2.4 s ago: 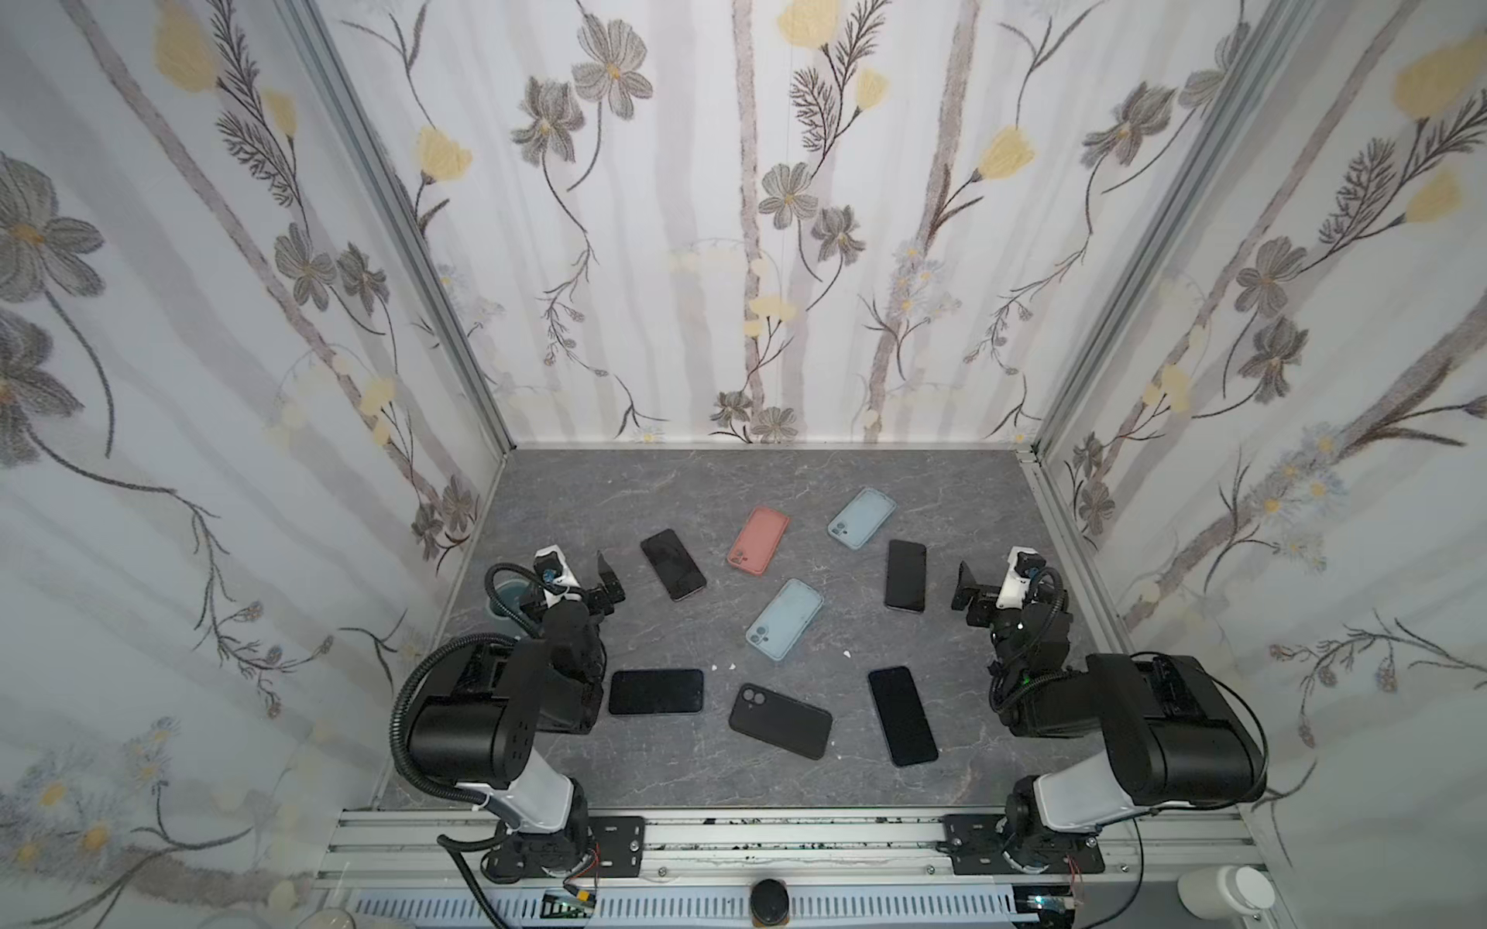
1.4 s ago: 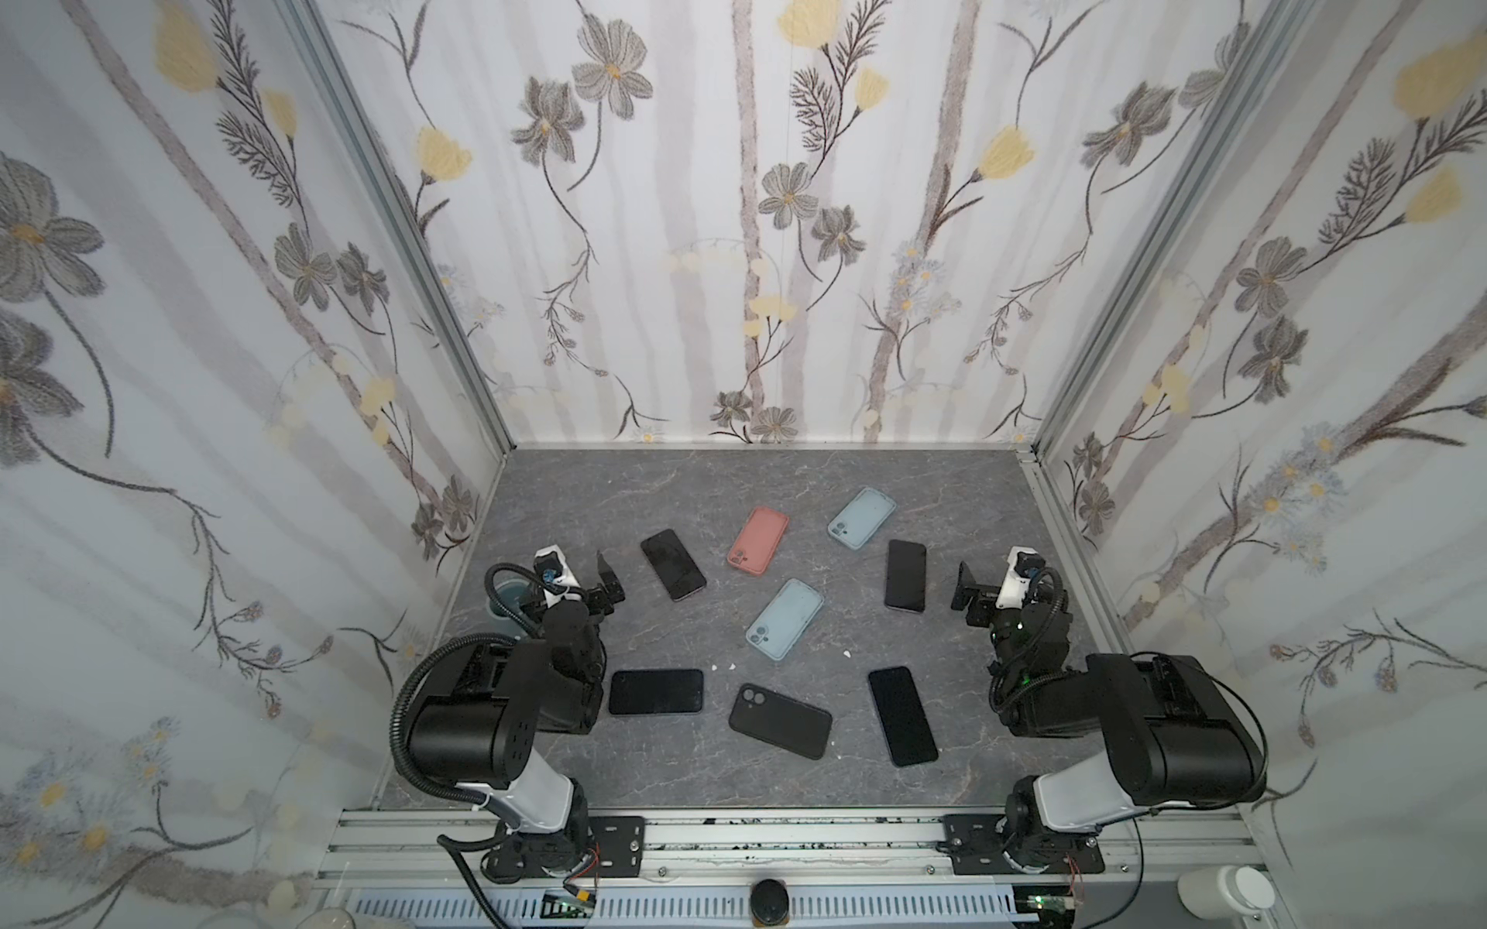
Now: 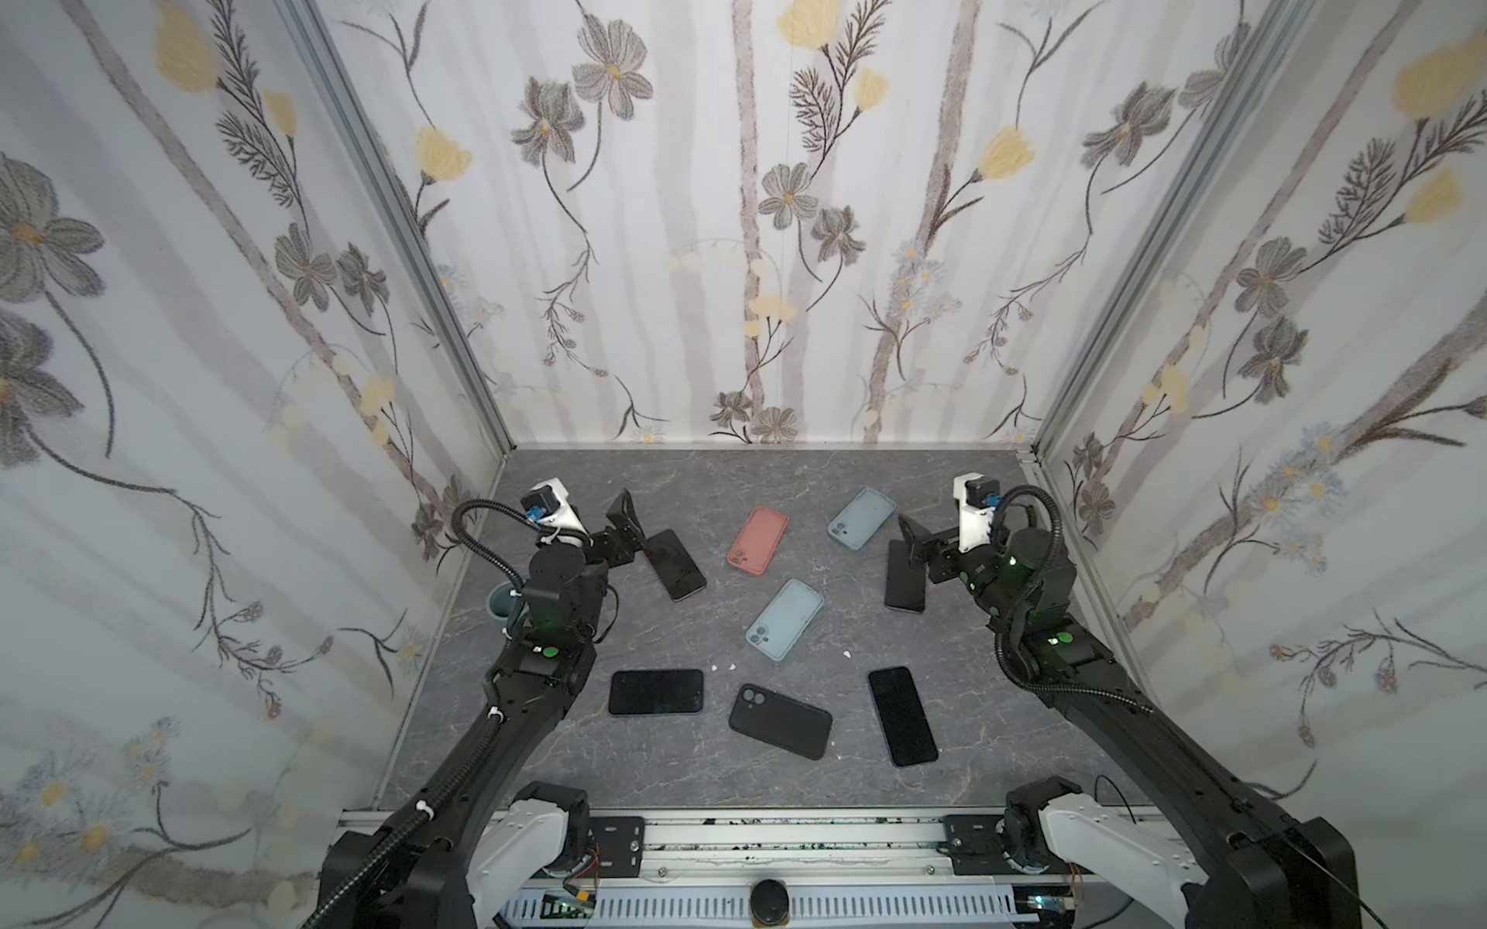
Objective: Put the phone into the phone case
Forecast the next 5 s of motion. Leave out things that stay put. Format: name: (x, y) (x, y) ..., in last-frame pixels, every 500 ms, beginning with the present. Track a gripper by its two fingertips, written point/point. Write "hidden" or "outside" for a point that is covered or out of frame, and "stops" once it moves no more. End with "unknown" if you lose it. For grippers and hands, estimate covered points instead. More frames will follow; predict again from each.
black smartphone: (901, 715) (901, 715) (901, 715) (901, 715) (901, 715) (901, 715) (901, 715) (901, 715) (900, 713) (894, 697) (877, 657)
robot's left gripper: (575, 509)/(623, 493) (640, 556)/(688, 558) (688, 604)/(732, 627) (731, 628)/(765, 679) (735, 642)/(765, 698) (735, 642)/(765, 698) (733, 641)/(764, 697) (713, 613)/(752, 667) (699, 590)/(746, 635) (706, 548)/(760, 578) (758, 538)/(803, 556)
robot's right gripper: (901, 516)/(953, 501) (829, 635)/(851, 580) (865, 645)/(912, 643) (891, 713)/(950, 717) (890, 723)/(950, 726) (886, 730)/(945, 731) (876, 736)/(933, 735) (880, 739)/(928, 735) (884, 738)/(924, 734) (877, 720)/(916, 716) (866, 688)/(904, 683)

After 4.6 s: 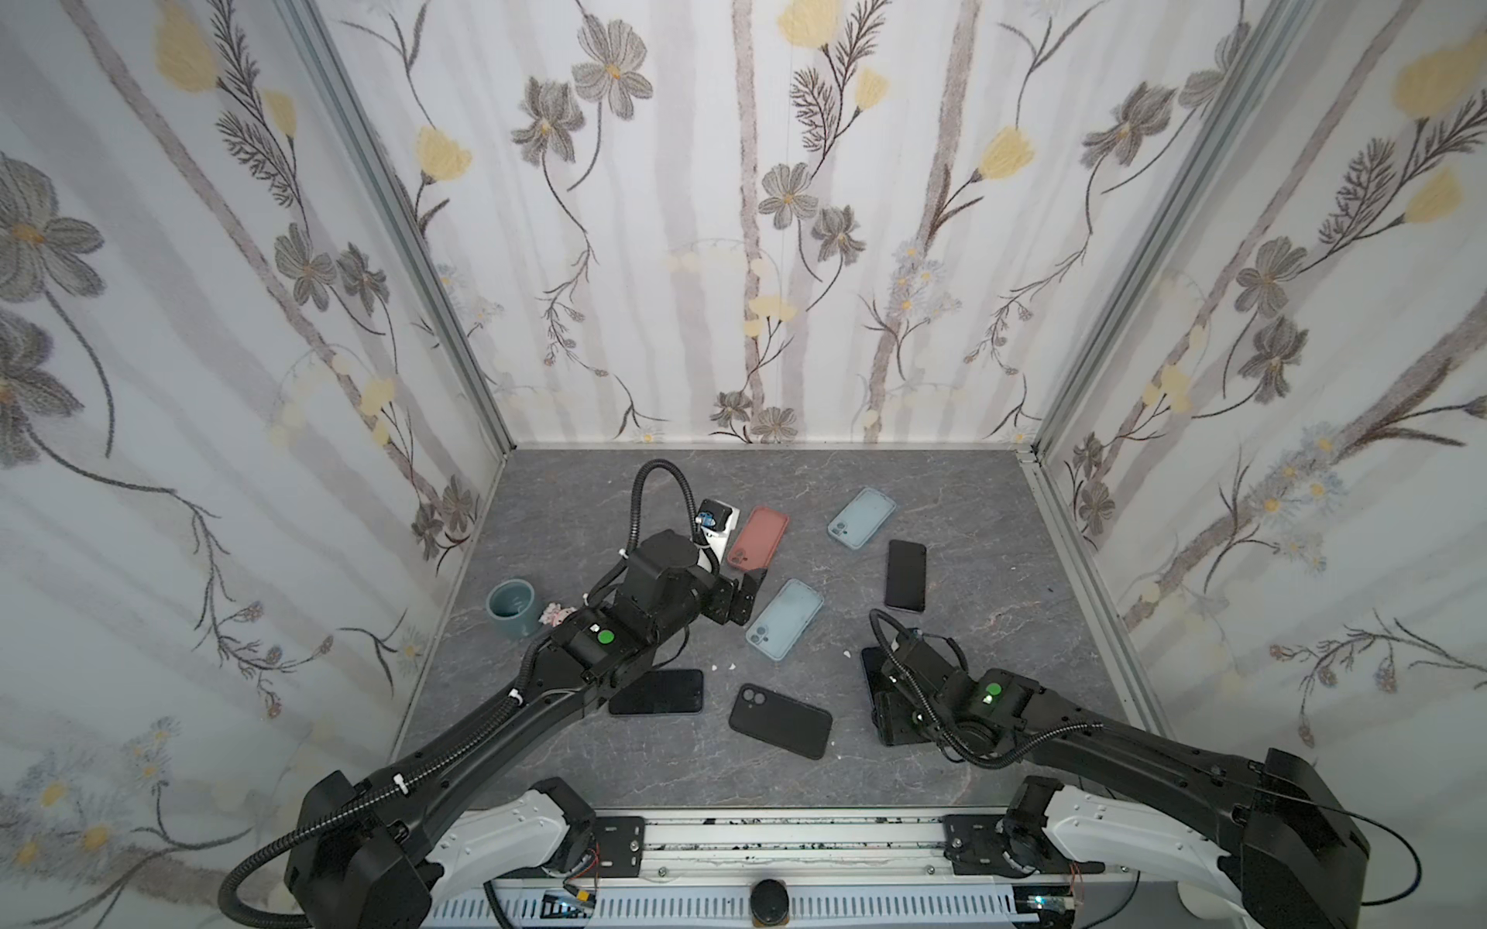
black smartphone: (892, 692) (874, 648) (841, 608) (833, 607) (832, 602) (797, 547) (768, 483) (776, 471) (783, 485) (790, 490) (793, 494)
robot's left gripper: (710, 544)/(764, 571) (769, 540)/(812, 556) (811, 548)/(837, 553) (817, 566)/(831, 569) (823, 571)/(825, 571) (791, 524)/(793, 524) (715, 454)/(717, 454) (709, 452)/(709, 454) (713, 462)/(713, 465) (722, 464)/(722, 467) (726, 467)/(726, 470)
robot's right gripper: (877, 717)/(916, 713) (860, 677)/(897, 670) (828, 643)/(862, 629) (818, 642)/(852, 626) (817, 638)/(852, 621) (823, 591)/(878, 573) (871, 519)/(896, 508) (834, 520)/(837, 504) stops

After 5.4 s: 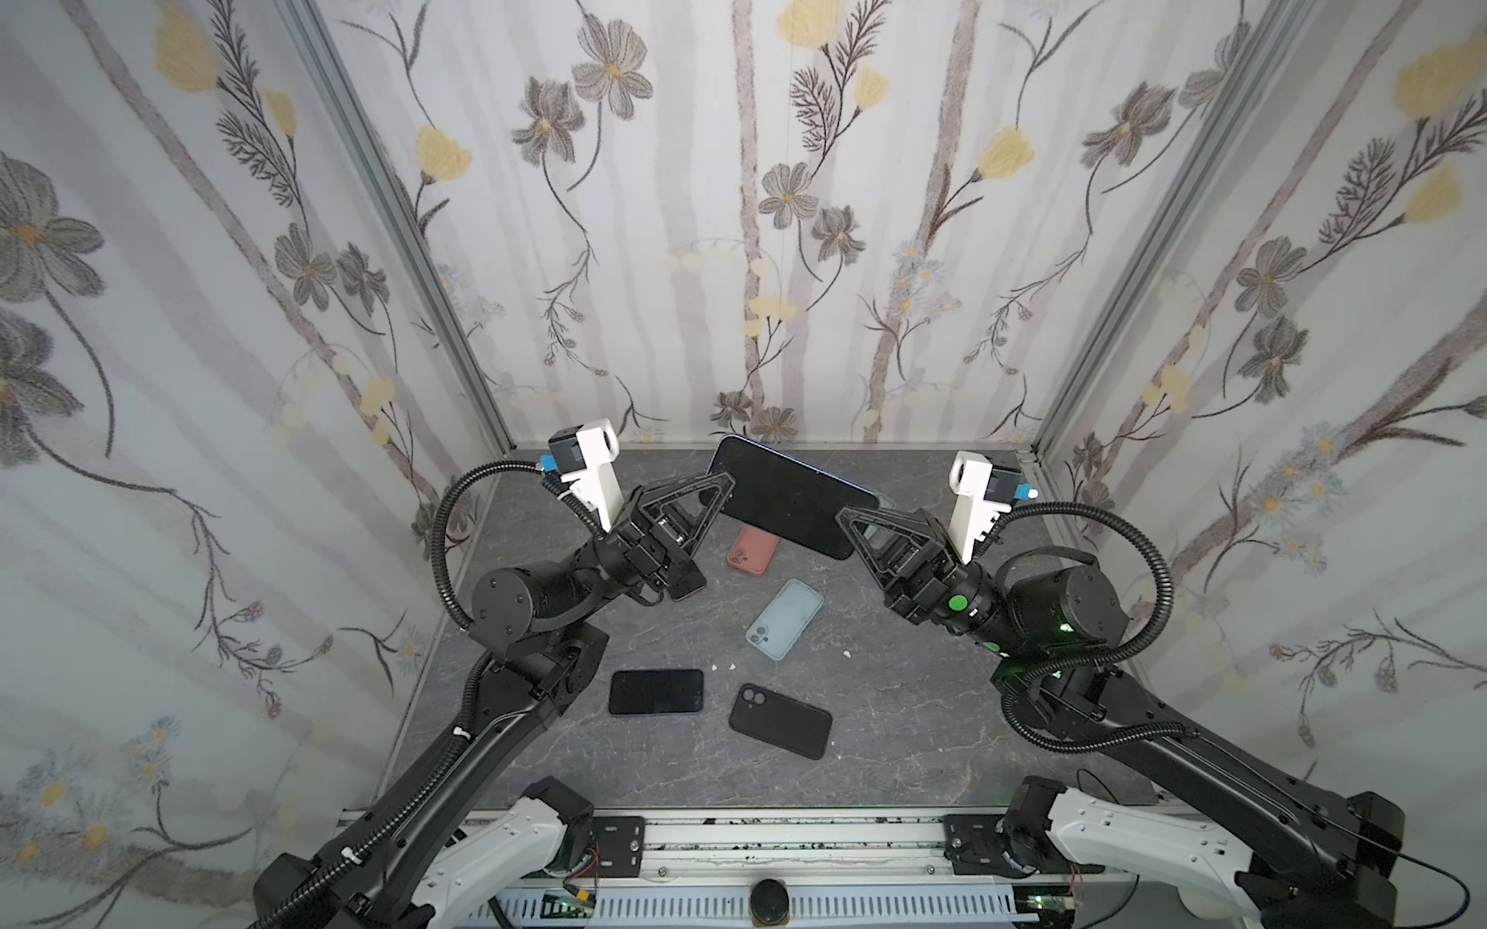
black smartphone: (795, 497) (810, 547) (821, 601) (814, 668) (813, 699) (811, 700) (806, 703) (806, 706) (803, 713) stops
robot's left gripper: (726, 469)/(726, 471) (667, 463)/(682, 480) (663, 570)/(704, 565) (693, 646)/(725, 644) (705, 678)/(733, 672) (713, 683)/(740, 676) (718, 696)/(745, 688) (728, 705)/(753, 696) (745, 720)/(771, 713) stops
robot's right gripper: (839, 511)/(839, 510) (868, 519)/(868, 518) (852, 607)/(854, 608) (840, 684)/(842, 685) (829, 696)/(830, 697) (830, 694)/(832, 695) (820, 706)/(821, 707) (830, 703)/(831, 705) (828, 709)/(829, 711) (824, 713)/(826, 714) (815, 713)/(817, 714)

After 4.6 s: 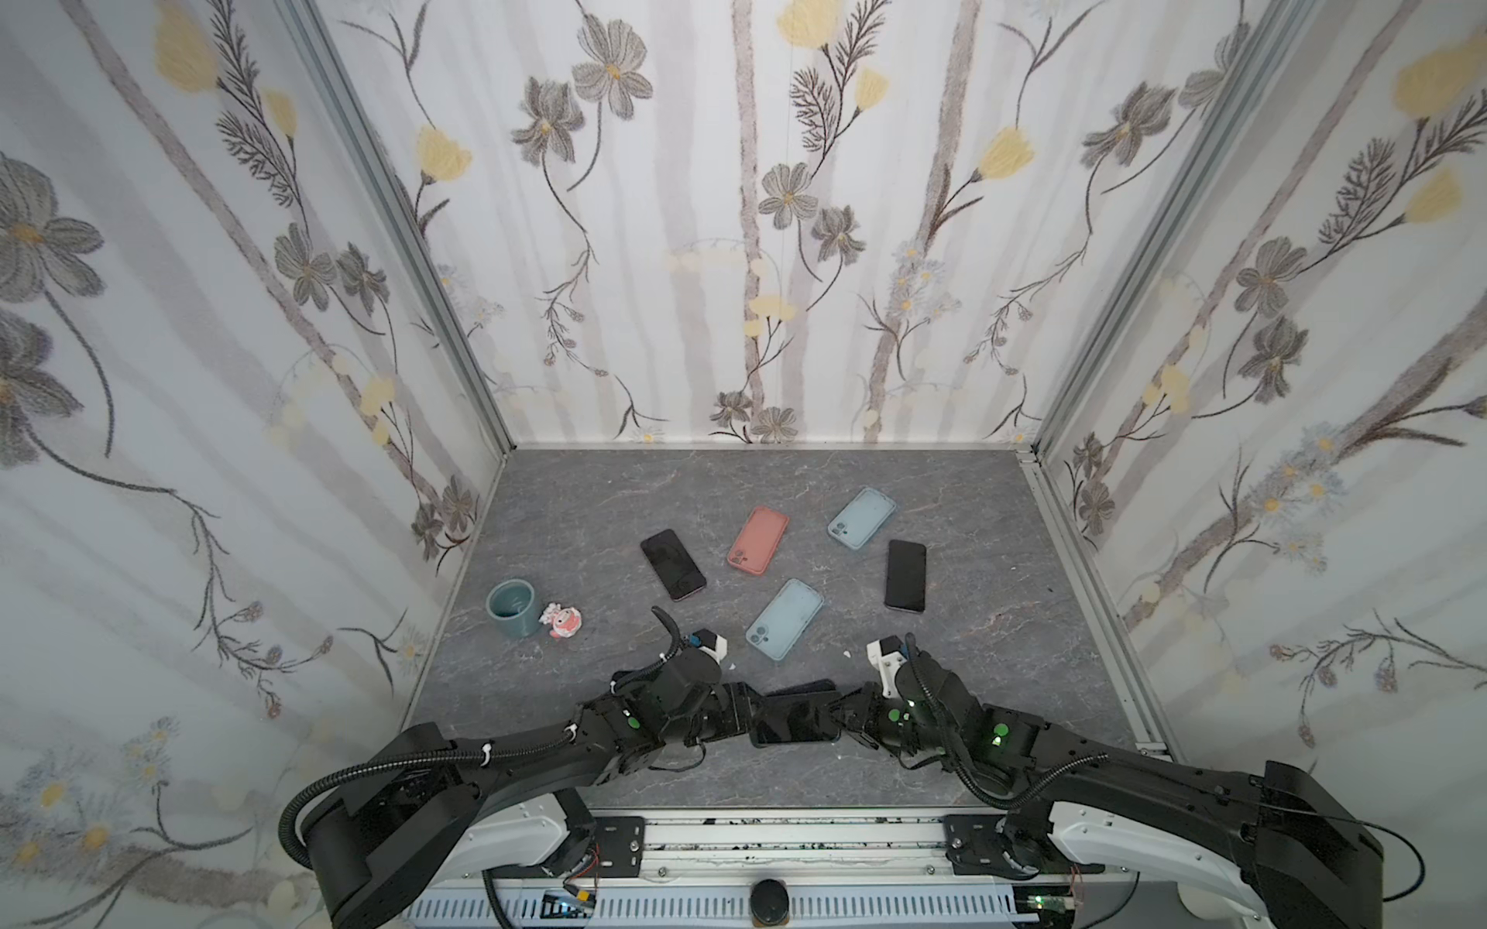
robot's right gripper: (822, 712)/(824, 713) (815, 713)/(816, 714) (816, 715)/(817, 716) (817, 718)/(819, 719) (813, 715)/(814, 716) (810, 713)/(812, 714) (816, 716)/(822, 719) (823, 718)/(840, 724) stops

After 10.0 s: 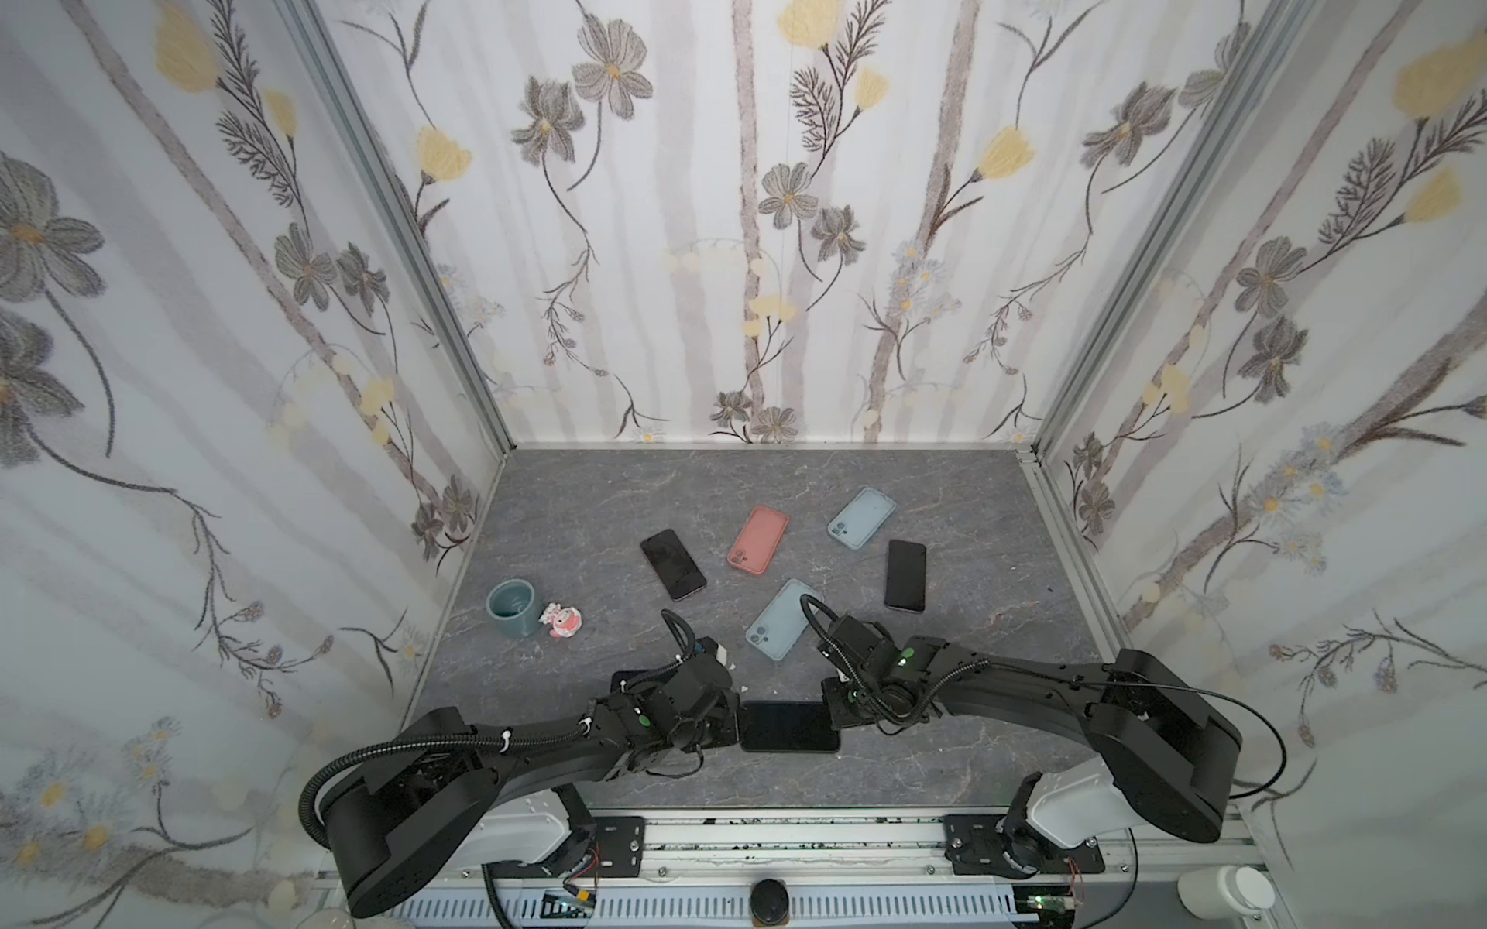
robot's left gripper: (740, 722)/(747, 721) (739, 720)/(746, 719) (741, 684)/(758, 683) (681, 628)/(740, 648) (678, 631)/(730, 674) stops
robot's right gripper: (834, 718)/(838, 718) (830, 714)/(836, 712) (809, 678)/(819, 674) (795, 703)/(825, 647) (820, 748)/(828, 680) (821, 762)/(824, 696) (805, 759)/(808, 695) (799, 761)/(800, 698) (797, 764)/(798, 705) (790, 750)/(792, 708) (799, 724)/(808, 683)

